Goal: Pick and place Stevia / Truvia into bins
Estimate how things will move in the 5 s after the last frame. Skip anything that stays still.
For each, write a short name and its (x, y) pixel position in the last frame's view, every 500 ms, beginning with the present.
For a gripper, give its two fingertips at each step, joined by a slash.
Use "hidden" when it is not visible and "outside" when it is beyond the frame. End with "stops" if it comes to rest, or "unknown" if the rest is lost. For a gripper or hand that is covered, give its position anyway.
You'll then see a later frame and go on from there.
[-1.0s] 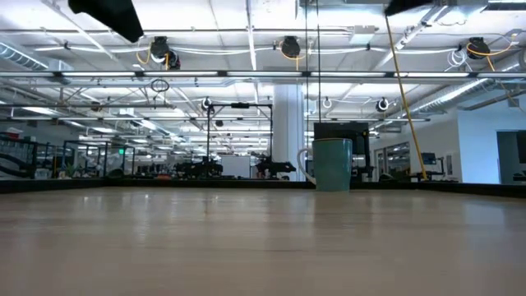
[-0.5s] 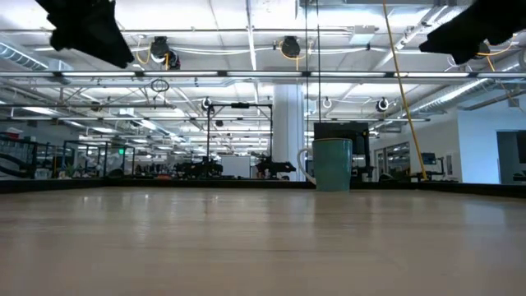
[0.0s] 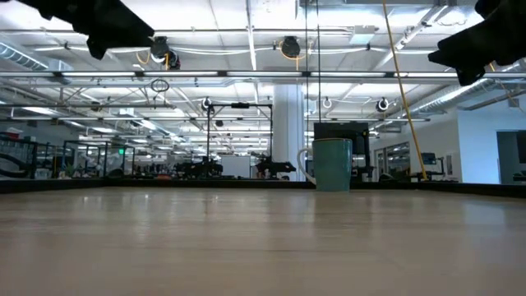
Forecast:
robot's left gripper: (155, 41)/(155, 32) (153, 49)/(149, 38) (150, 85)/(147, 76) (141, 88)/(137, 78) (128, 84)/(120, 73) (134, 89)/(129, 81) stops
robot's right gripper: (441, 45)/(432, 56) (459, 40)/(443, 52) (458, 38)/(443, 51) (458, 26)/(442, 39) (469, 13)/(450, 28) (463, 7)/(444, 23) (463, 38)/(444, 51) (470, 65)/(450, 77) (468, 55)/(448, 68) stops

